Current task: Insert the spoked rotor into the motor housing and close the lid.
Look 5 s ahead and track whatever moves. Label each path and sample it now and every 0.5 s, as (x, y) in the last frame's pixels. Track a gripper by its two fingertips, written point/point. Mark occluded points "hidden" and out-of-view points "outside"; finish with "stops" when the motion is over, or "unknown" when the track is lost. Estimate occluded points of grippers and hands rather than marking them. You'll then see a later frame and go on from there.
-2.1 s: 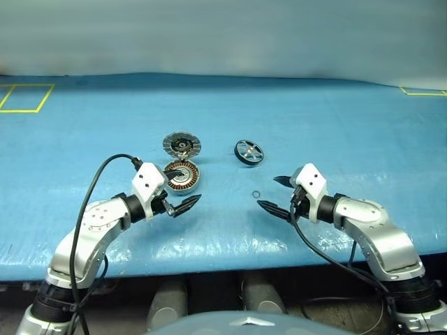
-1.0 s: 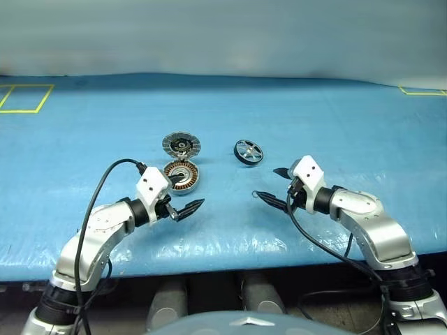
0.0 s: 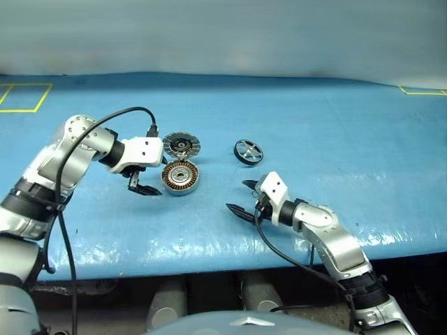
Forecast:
motor housing with copper windings: (180, 177) (180, 177) (180, 177) (179, 178) (177, 178) (182, 179) (196, 184) (197, 189) (197, 194) stops
round metal motor lid: (182, 145) (182, 145) (182, 145) (180, 146) (179, 146) (185, 147) (203, 152) (204, 159) stops
left gripper: (168, 163)/(163, 194) (176, 166)/(164, 194) (183, 170)/(166, 196) (183, 172)/(169, 195) (184, 174)/(171, 195) (188, 175)/(174, 195) (200, 180)/(186, 200) (202, 184)/(184, 206) (201, 188)/(181, 212) (192, 184)/(180, 211) (197, 166)/(205, 195)
right gripper: (242, 182)/(226, 204) (245, 184)/(227, 204) (249, 184)/(230, 203) (251, 183)/(232, 202) (253, 181)/(233, 200) (256, 182)/(236, 202) (258, 186)/(238, 204) (257, 184)/(237, 203) (256, 183)/(236, 203) (258, 183)/(237, 201) (267, 186)/(247, 200)

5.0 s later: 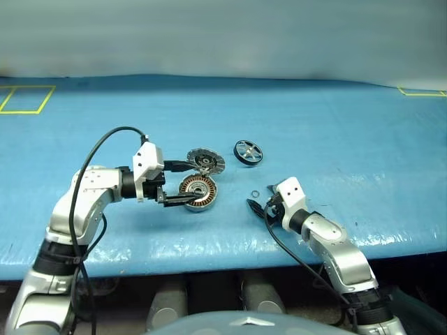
small dark ring washer: (256, 194) (250, 192) (232, 179) (206, 182) (196, 190) stops
left gripper: (197, 166)/(205, 195) (185, 184)/(198, 207) (180, 187)/(196, 210) (178, 185)/(195, 206) (174, 186)/(191, 208) stops
right gripper: (267, 186)/(247, 200) (253, 188)/(247, 194) (235, 175)/(228, 182) (208, 178)/(203, 186) (197, 186)/(193, 193) (196, 186)/(193, 194) (197, 186)/(193, 194) (197, 186)/(193, 193) (198, 184)/(193, 194) stops

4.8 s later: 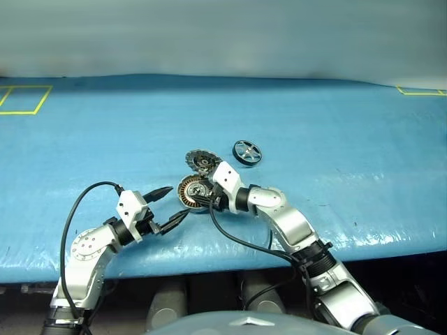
right gripper: (198, 181)/(190, 197) (194, 184)/(191, 190) (194, 185)/(193, 188) (195, 187)/(193, 190) (195, 187)/(193, 190) (194, 187)/(192, 190) (195, 188)/(193, 190) (193, 186)/(191, 188) (192, 187)/(190, 190) (204, 187)/(203, 190) (252, 158)/(249, 164)

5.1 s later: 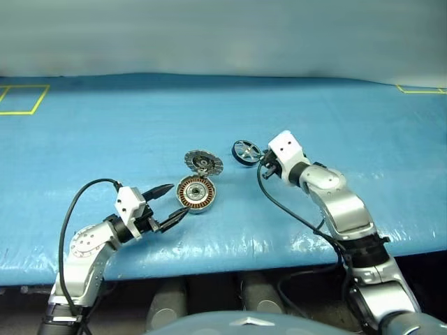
spoked rotor: (247, 153) (247, 153) (245, 153) (247, 153) (262, 148) (236, 187) (198, 186) stops
right gripper: (263, 151)/(259, 158) (252, 148)/(247, 157) (249, 151)/(246, 158) (253, 155)/(251, 159) (269, 155)/(266, 159) (244, 191)/(242, 195) (207, 189)/(206, 194) stops

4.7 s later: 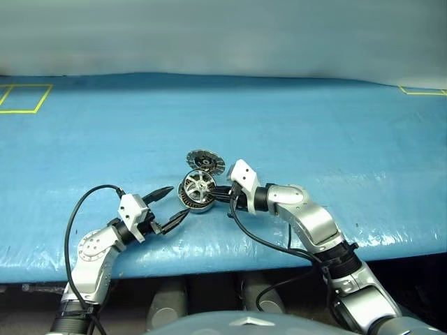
round metal motor lid: (205, 162) (205, 162) (205, 162) (205, 162) (205, 162) (205, 162) (199, 175) (195, 186) (194, 191) stops
left gripper: (174, 187)/(191, 208) (172, 188)/(189, 209) (169, 190)/(187, 210) (169, 190)/(186, 210) (168, 189)/(186, 209) (169, 188)/(187, 209) (166, 189)/(184, 208) stops
right gripper: (209, 188)/(207, 193) (207, 187)/(206, 190) (206, 185)/(204, 188) (203, 182)/(202, 184) (208, 176)/(207, 179) (231, 161)/(230, 164) (211, 163)/(210, 166) (196, 179)/(194, 183) (196, 185)/(190, 194) (199, 177)/(184, 198) (199, 178)/(186, 199)

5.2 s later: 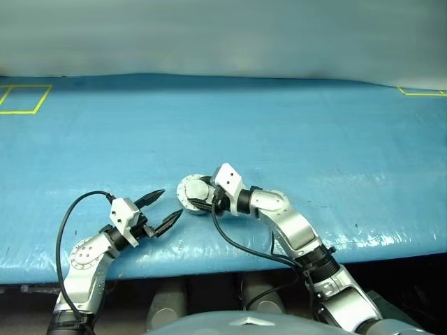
left gripper: (165, 190)/(183, 209) (165, 191)/(183, 210) (165, 192)/(183, 211) (165, 190)/(184, 208) (172, 190)/(183, 199) (179, 193)/(183, 196) (180, 195)/(183, 197) (182, 195)/(184, 197) (182, 194)/(184, 196) (180, 195)/(182, 197) (170, 182)/(173, 183)
right gripper: (199, 179)/(187, 200) (198, 179)/(187, 200) (197, 179)/(186, 200) (196, 179)/(186, 201) (196, 179)/(185, 201) (196, 179)/(186, 201) (201, 176)/(187, 200) (222, 174)/(206, 181) (220, 188)/(210, 184) (215, 190)/(208, 190) (213, 188)/(206, 190)

